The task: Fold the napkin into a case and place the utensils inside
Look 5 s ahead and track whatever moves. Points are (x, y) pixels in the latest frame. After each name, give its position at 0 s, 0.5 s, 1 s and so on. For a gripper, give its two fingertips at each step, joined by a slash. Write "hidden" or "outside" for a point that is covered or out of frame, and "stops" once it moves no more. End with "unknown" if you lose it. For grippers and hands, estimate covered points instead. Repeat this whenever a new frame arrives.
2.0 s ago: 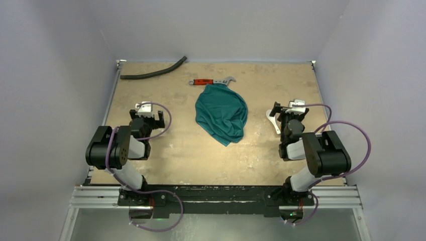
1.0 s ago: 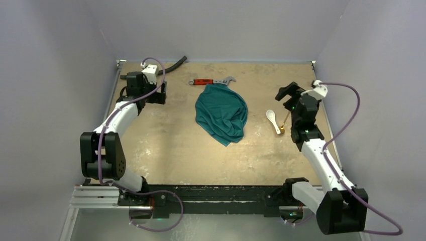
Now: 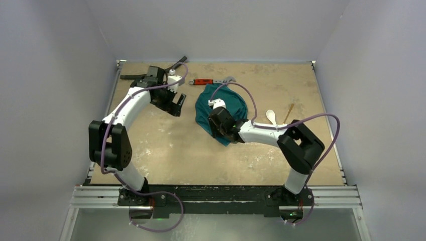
robot's left gripper: (164, 106)/(180, 114) (175, 100)/(190, 112) (201, 117)/(208, 136) (207, 108)/(210, 127) (219, 111)/(221, 128) (215, 119)/(216, 126) (216, 117)/(218, 126) (216, 111)/(218, 120) (216, 115)/(218, 124) (216, 120)/(217, 125) (218, 122)/(218, 123)
robot's right gripper: (214, 130)/(222, 127) (226, 103)/(226, 103) (230, 89)/(230, 89) (232, 92)/(232, 92) (232, 94)/(232, 94) (231, 94)/(231, 94) (229, 94)/(229, 94) (229, 93)/(229, 93) stops

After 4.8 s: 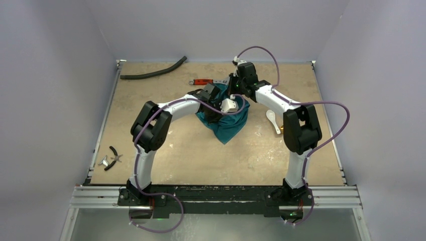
teal cloth napkin: (224, 113) (223, 114) (223, 114) (221, 113) (220, 112) (219, 112) (218, 112) (218, 113) (217, 114) (216, 110) (207, 85)
robot's left gripper: (218, 122)/(218, 123) (217, 120)/(218, 121) (218, 120)/(218, 121) (217, 112)/(217, 113) (216, 113)/(217, 114) (215, 116)/(215, 117) (215, 118)/(215, 118) (215, 118)/(216, 120) (216, 121)/(217, 121) (213, 98)/(214, 99) (185, 39)/(186, 40)
robot's right gripper: (227, 92)/(227, 92) (226, 92)/(226, 92) (222, 94)/(233, 94) (229, 120)/(244, 125) (222, 128)/(234, 133) (221, 118)/(229, 122) (223, 122)/(230, 126) (227, 123)/(227, 123) (228, 123)/(228, 123) (231, 126)/(231, 126) (237, 95)/(237, 95)

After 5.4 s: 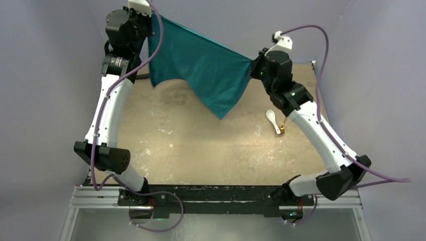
teal cloth napkin: (200, 64) (204, 61) (210, 59) (206, 87) (202, 115) (201, 127) (201, 127) (198, 121) stops
robot's left gripper: (145, 11)/(147, 11) (143, 15)/(144, 16) (151, 10)/(152, 10) (148, 48)/(149, 49) (158, 124)/(159, 124) (152, 137)/(153, 138) (151, 135)/(151, 136) (151, 105)/(152, 105) (153, 99)/(154, 100) (156, 100)/(157, 100) (157, 99)/(157, 99)
robot's right gripper: (255, 62)/(255, 62) (261, 41)/(261, 41) (263, 18)/(263, 18) (254, 61)/(254, 61) (223, 149)/(223, 149) (231, 168)/(231, 168) (233, 165)/(233, 165) (230, 121)/(230, 121) (234, 110)/(234, 110) (228, 103)/(237, 100) (231, 110)/(244, 105)

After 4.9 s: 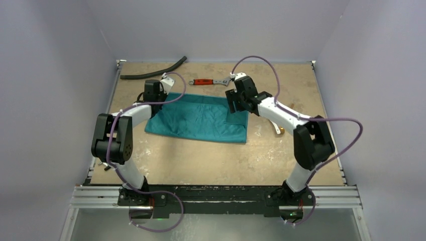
robot's left gripper: (157, 99)/(157, 100) (157, 98)/(158, 98) (157, 99)/(158, 99) (157, 99)/(158, 100) (157, 99)/(158, 100) (156, 94)/(157, 94) (158, 93)/(158, 93) (157, 93)/(158, 93) (155, 92)/(162, 95) (156, 94)/(168, 101) (154, 91)/(167, 98)
robot's right gripper: (232, 108)/(245, 103) (224, 124)/(233, 121) (222, 121)/(230, 119) (225, 120)/(228, 119) (232, 115)/(232, 115) (238, 106)/(238, 106) (243, 100)/(243, 100) (243, 100)/(249, 99) (243, 96)/(252, 95) (237, 103)/(242, 103) (248, 102)/(256, 103)

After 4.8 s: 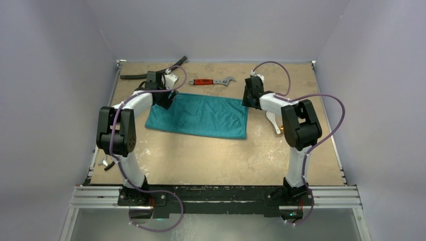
robot's left gripper: (156, 97)/(169, 104) (157, 82)/(169, 88) (159, 86)/(171, 92) (157, 85)/(169, 92) (154, 83)/(165, 90) (152, 84)/(163, 91) (152, 84)/(163, 91) (150, 83)/(161, 90) stops
robot's right gripper: (246, 103)/(251, 103) (243, 100)/(251, 101) (240, 99)/(246, 100) (242, 99)/(242, 99) (243, 96)/(243, 96) (241, 97)/(246, 97) (240, 101)/(245, 101) (244, 101)/(244, 101) (244, 101)/(244, 101) (245, 100)/(245, 100) (243, 99)/(250, 100)

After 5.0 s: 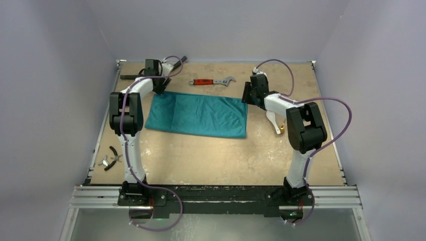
robot's right gripper: (243, 99)/(250, 100) (239, 100)/(245, 101) (239, 100)/(243, 100) (237, 100)/(240, 100) (240, 101)/(240, 101) (241, 99)/(246, 99) (242, 101)/(245, 102) (244, 102)/(244, 102) (245, 101)/(245, 101) stops

